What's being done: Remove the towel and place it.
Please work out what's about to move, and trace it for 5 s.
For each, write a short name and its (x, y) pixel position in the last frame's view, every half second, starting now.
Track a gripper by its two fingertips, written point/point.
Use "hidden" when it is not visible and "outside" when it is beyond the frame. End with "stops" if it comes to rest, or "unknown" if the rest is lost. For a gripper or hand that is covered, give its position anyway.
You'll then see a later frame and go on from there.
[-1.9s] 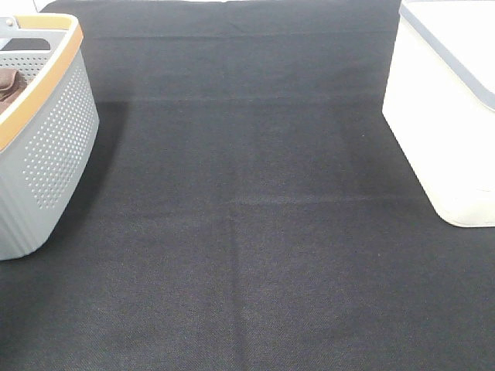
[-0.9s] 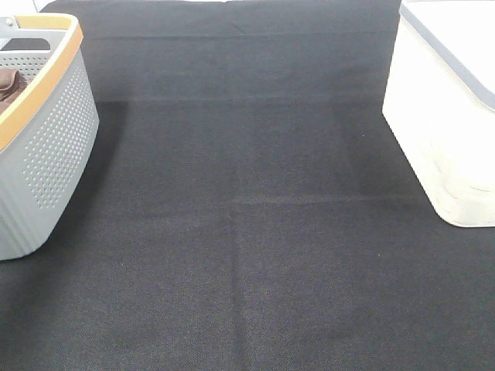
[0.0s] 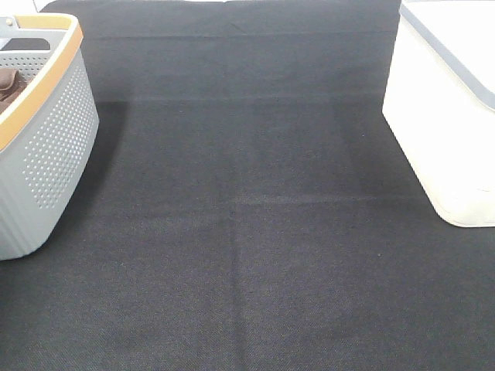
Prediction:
brown towel: (3, 106) (3, 106) (3, 106) (3, 106) (3, 106) (3, 106) (3, 106) (3, 104) (3, 91) (14, 70) (30, 46)
left gripper: outside outside outside (0, 100)/(18, 97) (0, 112)/(22, 109) (0, 113)/(12, 111) (0, 114)/(3, 114) outside outside outside outside

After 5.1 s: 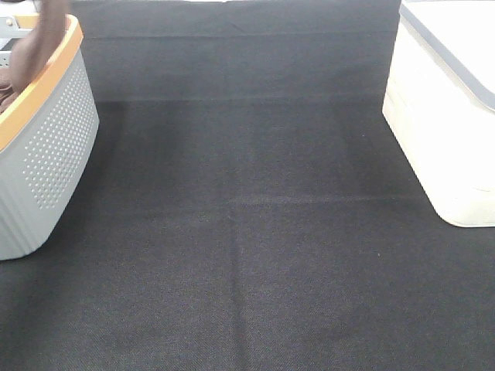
brown towel: (35, 40) (143, 52) (219, 61) (210, 69) (222, 82) (223, 83) (222, 82) (220, 81) (219, 81) (217, 81) (202, 85)
right gripper: outside outside (377, 128)/(377, 112) (207, 113)/(205, 103) (149, 101)/(210, 84) (152, 105)/(230, 89) (163, 112)/(251, 97) (176, 117)/(266, 104) (199, 115)/(260, 105) (222, 113)/(255, 106) (230, 106)/(244, 100)

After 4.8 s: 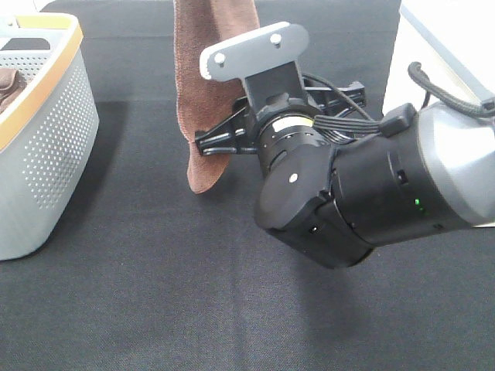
brown towel: (217, 81) (180, 91) (175, 103) (210, 109) (235, 101) (245, 88) (244, 55) (259, 48) (253, 67) (248, 99) (251, 134)
right gripper: (236, 112)/(251, 107) (221, 98)/(233, 91) (216, 97)/(223, 88) (247, 99)/(250, 90) (308, 87)/(307, 77) (322, 59)/(320, 47) outside (315, 4)/(315, 0) (295, 52)/(295, 45) (305, 90)/(308, 86) (334, 138)/(340, 136)

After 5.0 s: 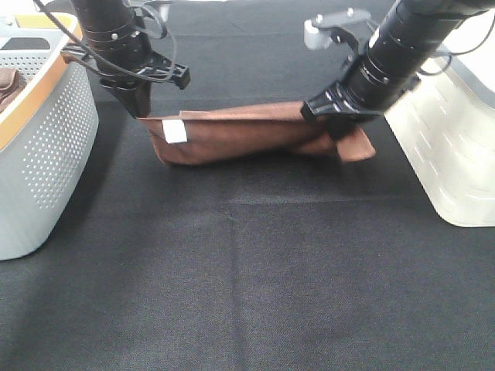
brown towel: (251, 134) (262, 166) (260, 187) (266, 222) (269, 229) stops
left gripper: (137, 117)/(145, 117) (142, 167)/(149, 168) (118, 223)/(127, 226) (117, 233)/(127, 236) (96, 237)/(148, 253) (67, 158)/(140, 181) outside outside outside outside outside
right gripper: (334, 138)/(340, 136) (344, 204)/(351, 203) (346, 234)/(355, 231) (346, 259)/(394, 251) (347, 260)/(400, 253) (348, 221)/(403, 219) outside outside outside outside outside

